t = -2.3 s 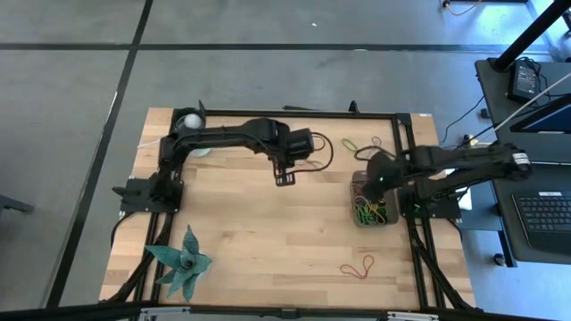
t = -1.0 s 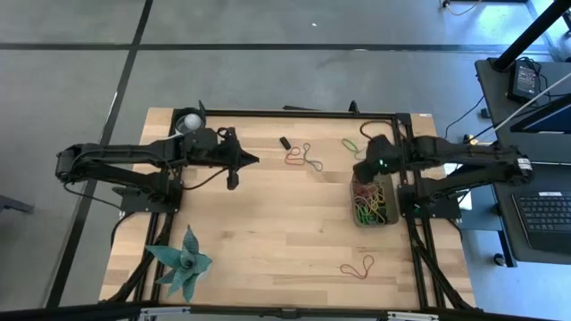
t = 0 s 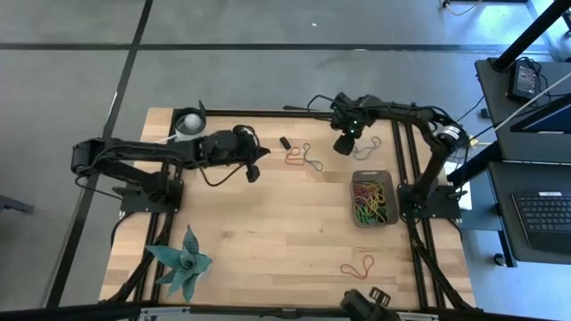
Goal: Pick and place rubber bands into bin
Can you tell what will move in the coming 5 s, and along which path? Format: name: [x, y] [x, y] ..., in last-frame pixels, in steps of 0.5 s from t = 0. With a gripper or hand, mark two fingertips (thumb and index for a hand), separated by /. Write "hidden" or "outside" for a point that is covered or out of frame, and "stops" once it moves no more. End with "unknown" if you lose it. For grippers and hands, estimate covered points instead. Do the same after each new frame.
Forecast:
green rubber band: [352, 148] [352, 148] hidden hidden hidden hidden hidden [366, 206] stops
robot's left gripper: [269, 150]/[269, 151] [272, 146]/[272, 146] [269, 125]/[269, 125] [259, 105]/[259, 105] [264, 113]/[264, 113] [268, 118]/[268, 118] [268, 116]/[268, 116] [272, 117]/[272, 117] [286, 118]/[286, 118] [284, 116]/[284, 116] [286, 122]/[285, 126]
robot's right gripper: [344, 144]/[348, 138] [348, 147]/[351, 142] [354, 145]/[354, 145] [366, 137]/[366, 137] [380, 166]/[380, 166] [376, 194]/[376, 194] [370, 200]/[374, 197] [372, 203]/[374, 197] [378, 203]/[379, 199] stops

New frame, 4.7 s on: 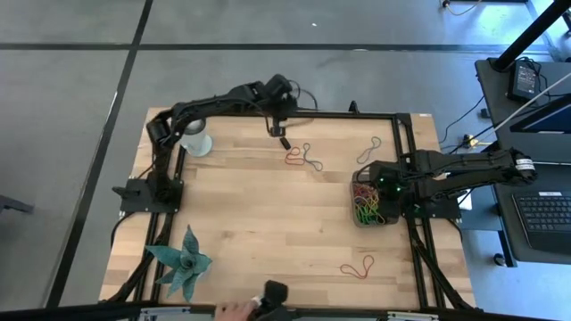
small black block: [285, 143] [285, 143] hidden hidden hidden hidden hidden [325, 119] [327, 117] stops
human hand: [256, 303]/[244, 301] [265, 299]/[246, 292] [268, 300]/[249, 291] [263, 300]/[244, 291] [256, 306]/[238, 299] [252, 312]/[236, 309] outside outside outside outside outside
robot's left gripper: [290, 114]/[290, 114] [287, 125]/[285, 132] [293, 137]/[288, 145] [289, 141]/[285, 149] [276, 143]/[276, 143] [283, 136]/[282, 136] [303, 113]/[303, 113] [324, 117]/[324, 117] [328, 115]/[328, 115] stops
robot's right gripper: [380, 202]/[381, 199] [378, 202]/[379, 199] [372, 200]/[373, 197] [365, 197]/[367, 194] [361, 196]/[362, 193] [350, 189]/[352, 186] [340, 138]/[342, 135] [334, 122]/[339, 113] [322, 125]/[330, 108] [322, 116]/[325, 109] [326, 110]/[326, 110]

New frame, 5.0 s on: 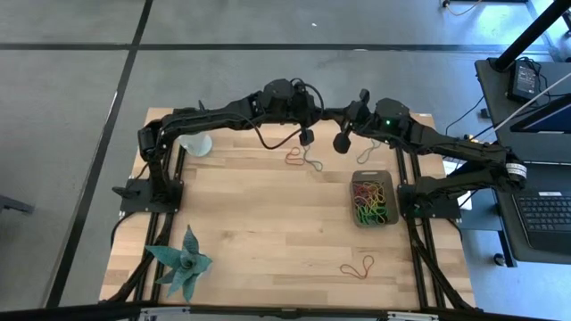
small black block: [327, 114] [338, 107] [368, 136] hidden hidden hidden hidden hidden [360, 202] stops
robot's left gripper: [327, 114]/[327, 115] [321, 100]/[323, 106] [305, 108]/[305, 108] [292, 117]/[292, 117] [287, 115]/[287, 116] [288, 117]/[289, 117] [298, 126]/[298, 126] [307, 142]/[307, 143] [312, 166]/[312, 166] [312, 154]/[313, 158] [304, 129]/[308, 136]
robot's right gripper: [326, 110]/[326, 110] [336, 106]/[336, 105] [367, 134]/[367, 134] [385, 161]/[385, 161] [374, 192]/[374, 192] [370, 200]/[371, 200] [370, 196]/[375, 193] [374, 192]/[379, 186] [375, 192]/[379, 185] [375, 192]/[379, 185] [375, 186]/[379, 178]

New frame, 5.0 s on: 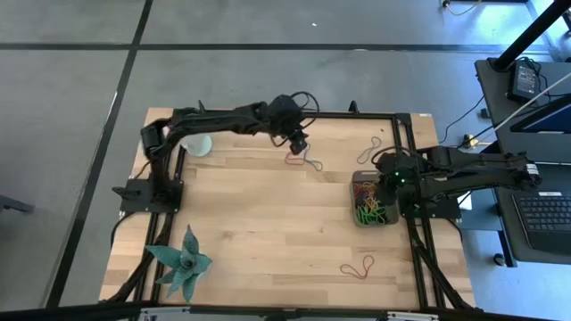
red rubber band: [294, 156] [294, 156] [294, 156] [300, 151] [311, 136] [344, 140] [351, 141] [350, 145] [349, 150] [362, 154] [369, 158]
robot's left gripper: [304, 129]/[308, 136] [290, 147]/[293, 154] [290, 154]/[291, 159] [292, 155]/[292, 155] [308, 139]/[308, 139] [340, 137]/[340, 137] [351, 140]/[351, 140] [350, 142]/[350, 142] [345, 138]/[347, 146] [309, 147]/[311, 151] [283, 161]/[283, 161]
robot's right gripper: [375, 186]/[379, 178] [375, 179]/[380, 172] [375, 179]/[380, 172] [375, 179]/[380, 172] [365, 177]/[369, 169] [346, 157]/[350, 148] [336, 150]/[343, 135] [338, 145]/[339, 144] [340, 146]/[340, 146] [355, 147]/[355, 146] [371, 157]/[371, 157]

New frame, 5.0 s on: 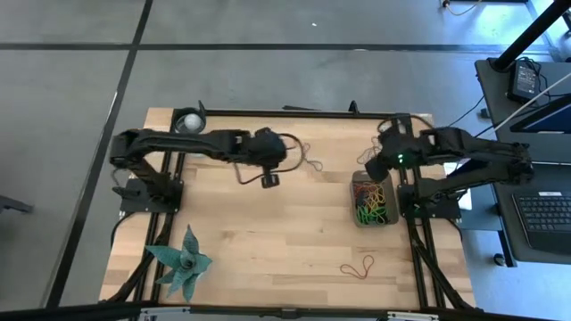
red rubber band: [369, 158] hidden hidden [364, 190] stops
robot's left gripper: [283, 161]/[283, 161] [265, 165]/[265, 165] [265, 168]/[265, 168] [265, 169]/[265, 169] [265, 171]/[265, 171] [275, 161]/[275, 161] [276, 146]/[276, 146] [273, 150]/[273, 150] stops
robot's right gripper: [371, 157]/[371, 157] [373, 195]/[373, 195] [369, 201]/[375, 199] [374, 192]/[386, 189] [372, 184]/[381, 182] [354, 146]/[363, 144] [363, 124]/[372, 124] [368, 144]/[377, 144] [367, 145]/[374, 145] [366, 151]/[371, 151] [367, 155]/[367, 155]

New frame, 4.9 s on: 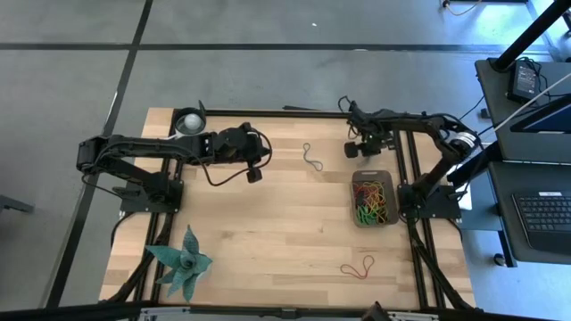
gray rubber band: [367, 150] [367, 153] [367, 155] [367, 155] [367, 155] [365, 153] [360, 149] [356, 144] [362, 177] hidden hidden
robot's right gripper: [366, 155]/[366, 155] [371, 137]/[371, 137] [375, 130]/[375, 130] [365, 141]/[371, 141] [361, 155]/[371, 153] [358, 160]/[365, 158] [358, 154]/[358, 154] [362, 144]/[362, 144] [377, 177]/[377, 177] [380, 190]/[380, 190] [377, 192]/[381, 191]

